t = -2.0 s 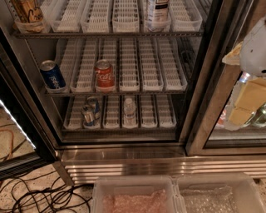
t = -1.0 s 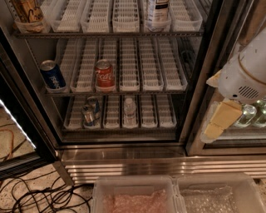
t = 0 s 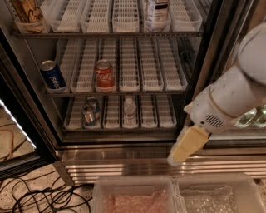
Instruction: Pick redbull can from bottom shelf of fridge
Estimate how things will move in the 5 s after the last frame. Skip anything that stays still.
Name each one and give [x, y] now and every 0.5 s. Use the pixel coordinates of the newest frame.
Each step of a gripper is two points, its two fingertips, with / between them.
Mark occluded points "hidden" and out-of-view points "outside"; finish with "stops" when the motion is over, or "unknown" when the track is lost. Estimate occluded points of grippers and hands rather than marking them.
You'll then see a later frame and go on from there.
robot gripper: [172, 163]/[184, 109] [143, 173]/[164, 126] [133, 176]/[158, 131] [120, 175]/[146, 136] [98, 168]/[126, 135] [96, 168]/[124, 136] [95, 163]/[122, 134] [95, 155]/[120, 130] [94, 150]/[117, 127] [91, 145]/[114, 123] [85, 140]/[108, 121]

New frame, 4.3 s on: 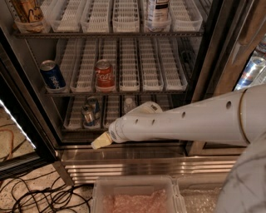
robot gripper: [93, 146]/[116, 124] [87, 141]/[110, 121] [81, 136]/[104, 119] [80, 136]/[103, 119] [73, 135]/[98, 119] [67, 132]/[94, 119] [68, 129]/[96, 119] [68, 128]/[96, 119] [68, 127]/[98, 119] [68, 125]/[99, 118] [71, 122]/[101, 116]

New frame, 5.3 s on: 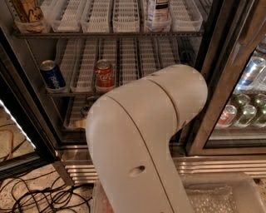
robot gripper: [72, 122]/[101, 116] [77, 119]/[101, 115] [81, 117]/[97, 114] [83, 116]/[95, 115] [84, 116]/[95, 115] [84, 116]/[95, 115] [84, 116]/[95, 115] [83, 115]/[95, 115] [83, 113]/[94, 113] [82, 110]/[93, 111] [81, 109]/[93, 110]

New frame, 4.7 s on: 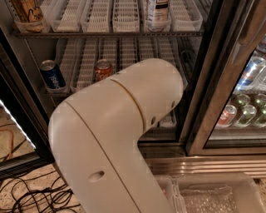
blue and silver Red Bull can: hidden hidden hidden hidden hidden hidden hidden [92, 118] [91, 121] [93, 128] [97, 139]
robot gripper: [81, 110]/[93, 111] [81, 109]/[93, 110] [81, 109]/[93, 109] [82, 109]/[93, 110] [83, 110]/[94, 111] [84, 113]/[95, 114] [84, 115]/[97, 116] [85, 120]/[97, 120] [84, 122]/[97, 124] [86, 129]/[99, 131] [89, 140]/[103, 143]

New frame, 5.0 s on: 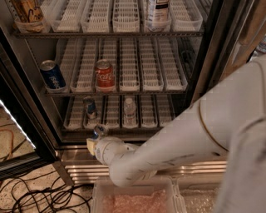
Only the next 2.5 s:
blue and silver Red Bull can: [97, 139] [101, 145] [103, 147] [106, 151] [117, 168] [126, 182]
robot gripper: [89, 140]/[103, 143] [93, 145]/[107, 148] [95, 147]/[108, 151] [98, 151]/[112, 155] [110, 165]/[124, 172] [119, 176]/[132, 185]

